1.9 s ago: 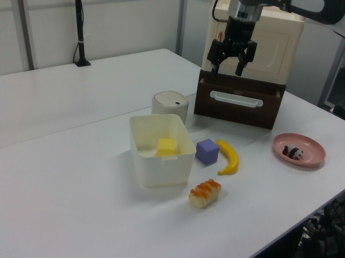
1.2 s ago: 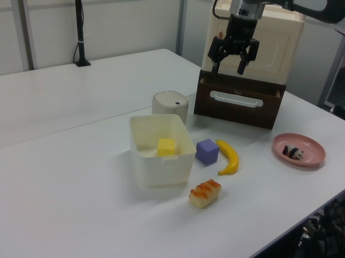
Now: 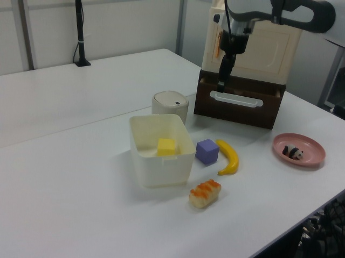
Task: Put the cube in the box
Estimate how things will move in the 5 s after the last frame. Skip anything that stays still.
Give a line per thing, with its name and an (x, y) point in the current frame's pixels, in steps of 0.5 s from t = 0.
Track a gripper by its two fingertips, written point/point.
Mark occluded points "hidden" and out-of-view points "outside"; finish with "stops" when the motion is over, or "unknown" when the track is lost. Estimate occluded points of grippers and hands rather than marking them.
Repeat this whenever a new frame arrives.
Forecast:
gripper: (224, 82)/(219, 91) (223, 87)/(225, 98) (203, 100)/(207, 115) (200, 112)/(204, 126) (200, 114)/(206, 128) (204, 115)/(210, 128) (202, 120)/(206, 133) (201, 121)/(206, 133) (203, 121)/(209, 134) (204, 128)/(212, 140) (204, 135)/(213, 148)

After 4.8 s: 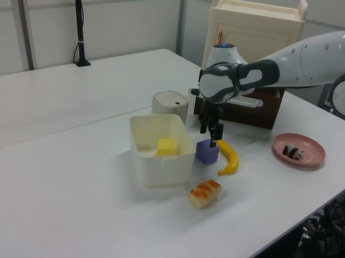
purple cube: (207, 152) (207, 152) (207, 152) (206, 151) (206, 149) (205, 143) (203, 131) (194, 114) (175, 107) (158, 113) (150, 140)
gripper: (203, 133)/(212, 146) (204, 138)/(214, 150) (205, 141)/(215, 153) (207, 145)/(214, 152) (207, 144)/(214, 151) (206, 138)/(213, 145) (206, 126)/(212, 134) (197, 108)/(204, 116) (178, 94)/(185, 103) (162, 97)/(170, 108) (161, 91)/(173, 108)

